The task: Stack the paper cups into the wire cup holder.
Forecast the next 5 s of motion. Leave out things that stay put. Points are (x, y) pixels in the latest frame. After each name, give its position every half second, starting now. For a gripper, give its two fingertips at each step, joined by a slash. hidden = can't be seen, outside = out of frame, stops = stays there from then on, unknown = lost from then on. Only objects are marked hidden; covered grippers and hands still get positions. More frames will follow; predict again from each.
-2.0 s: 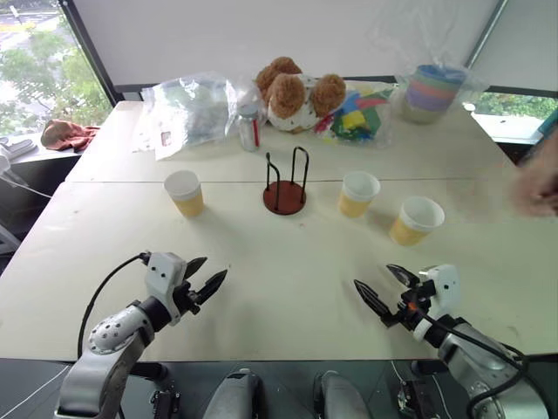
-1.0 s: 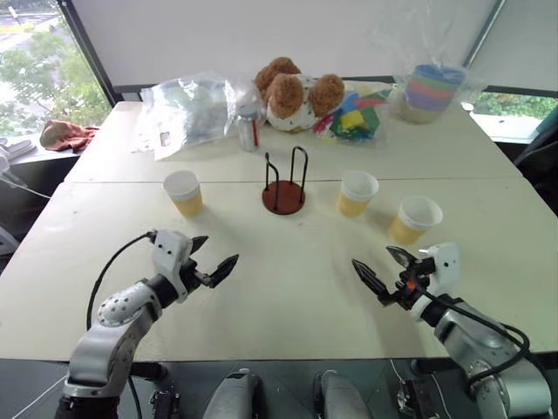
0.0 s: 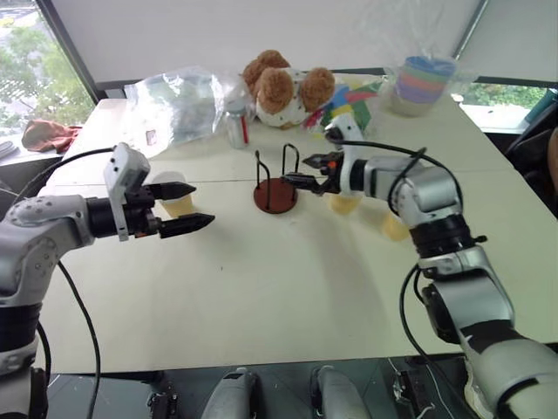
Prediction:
wire cup holder with wooden base: (276, 184) (275, 184) (284, 194) (293, 224) stops
yellow and white paper cup: (348, 191) (348, 191) (348, 191) hidden (348, 191) (346, 191) (346, 191) (347, 190) (356, 134) (311, 168) (302, 187)
left gripper: (215, 217)/(197, 189) (214, 215)/(194, 186) (217, 211)/(200, 182) (225, 211)/(210, 183) (231, 212)/(217, 183) (242, 233)/(235, 199) (243, 230)/(235, 193) (241, 230)/(232, 194) (237, 230)/(227, 194) (237, 227)/(227, 192) (243, 229)/(232, 194)
right gripper: (281, 177)/(302, 161) (285, 173)/(291, 168) (296, 189)/(299, 180) (299, 229)/(307, 214) (287, 229)/(315, 213) (349, 254)/(363, 225) (359, 219)/(371, 196) (347, 204)/(353, 191) (351, 143)/(357, 136) (313, 178)/(319, 163) (302, 196)/(306, 182)

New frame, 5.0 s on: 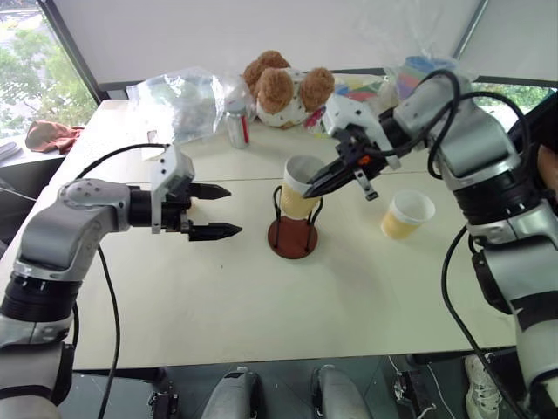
yellow and white paper cup: (302, 187) (295, 221) stops
yellow and white paper cup: (407, 216) (407, 215) (405, 214) (407, 214) (400, 198) (359, 120) (307, 166) (300, 187) (296, 211) stops
left gripper: (243, 229)/(232, 194) (249, 235)/(239, 199) (261, 243)/(254, 203) (264, 244)/(258, 203) (256, 240)/(249, 202) (234, 234)/(226, 198) (240, 234)/(232, 198) (242, 233)/(231, 197) (228, 222)/(215, 187) (172, 194)/(154, 158) (167, 206)/(157, 173)
right gripper: (302, 196)/(306, 182) (326, 213)/(319, 189) (377, 227)/(374, 203) (401, 228)/(403, 209) (400, 208)/(405, 198) (364, 139)/(369, 126) (316, 181)/(320, 168) (313, 196)/(311, 183) (315, 200)/(305, 178) (305, 180)/(308, 156) (308, 205)/(316, 183)

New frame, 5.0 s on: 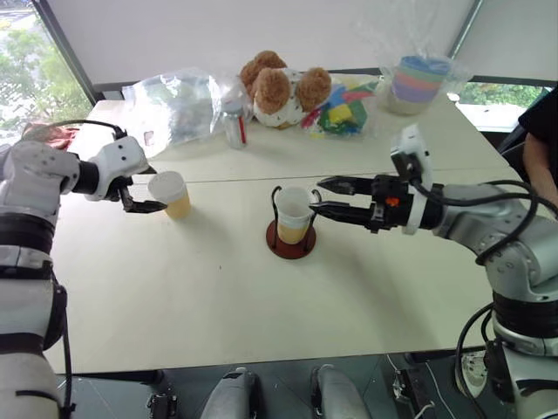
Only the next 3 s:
yellow and white paper cup: (171, 195) (171, 192) (222, 177) (303, 166) (302, 183) (304, 206) (302, 208)
left gripper: (167, 206)/(157, 173) (175, 203)/(170, 192) (224, 191)/(221, 179) (299, 182)/(295, 161) (298, 190)/(300, 168) (291, 180)/(302, 144) (247, 163)/(232, 137)
right gripper: (308, 205)/(316, 183) (320, 202)/(329, 180) (341, 213)/(352, 191) (371, 229)/(385, 207) (374, 229)/(390, 208) (375, 224)/(391, 206) (381, 215)/(398, 203)

